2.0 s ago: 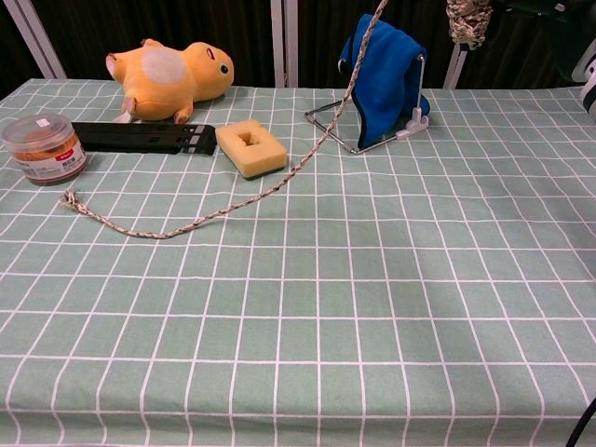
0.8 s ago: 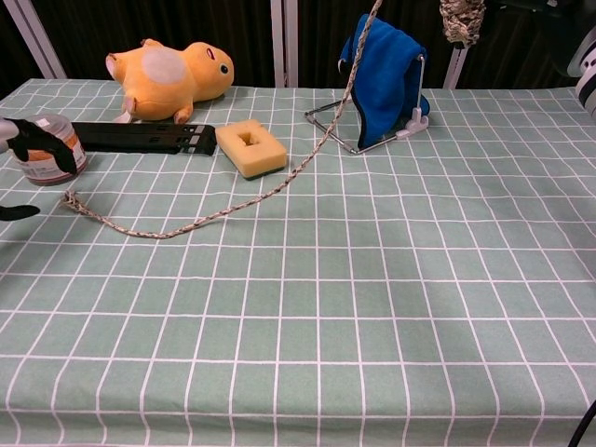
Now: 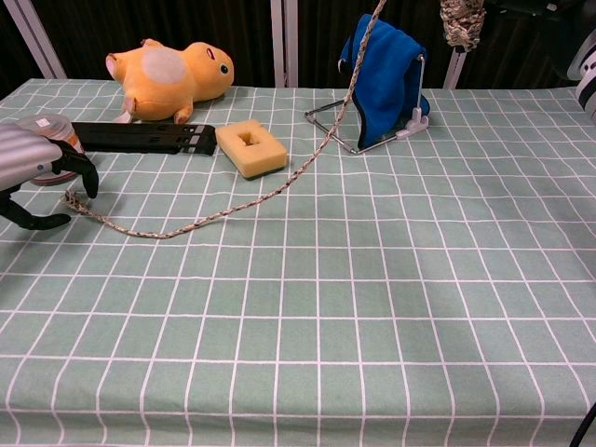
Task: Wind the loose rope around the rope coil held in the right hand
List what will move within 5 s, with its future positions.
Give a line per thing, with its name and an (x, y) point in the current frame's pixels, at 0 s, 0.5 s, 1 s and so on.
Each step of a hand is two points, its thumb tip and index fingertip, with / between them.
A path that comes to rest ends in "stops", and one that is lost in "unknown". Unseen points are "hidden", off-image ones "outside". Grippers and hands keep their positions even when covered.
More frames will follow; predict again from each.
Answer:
beige braided rope coil with loose end: (462, 22) (462, 23) (464, 22) (468, 21) (480, 19) (484, 17) (415, 13) (300, 22) (240, 30) (232, 41) (273, 37)
left robot hand: (69, 219)/(92, 196) (73, 218)/(86, 207) (72, 215)/(79, 211) (74, 215)/(80, 211) (74, 193)/(80, 189) (48, 108)/(54, 102) outside outside outside outside outside
right robot hand: outside outside outside outside outside outside outside (282, 12)/(295, 1) (229, 31)/(244, 7) (224, 48)/(241, 11) (262, 30)/(280, 5)

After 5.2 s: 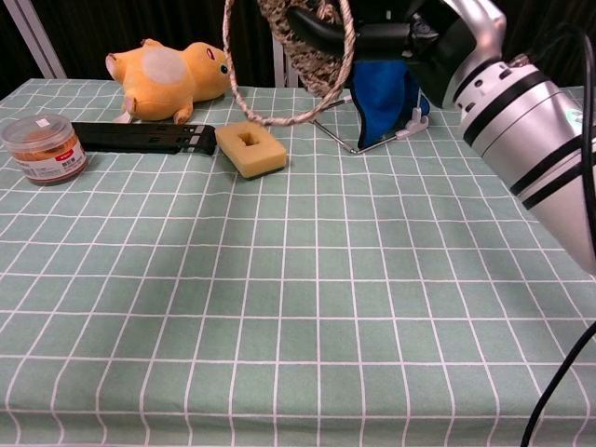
beige braided rope coil with loose end: (303, 33) (397, 16) (413, 15) (391, 19) (344, 28) (270, 48) (219, 67) (208, 77) (253, 51) (332, 21) (374, 7)
right robot hand: (290, 13)/(307, 0) outside outside outside outside (262, 53)/(281, 20) (214, 83)/(233, 48) (208, 98)/(228, 49) (232, 75)/(253, 20) outside outside

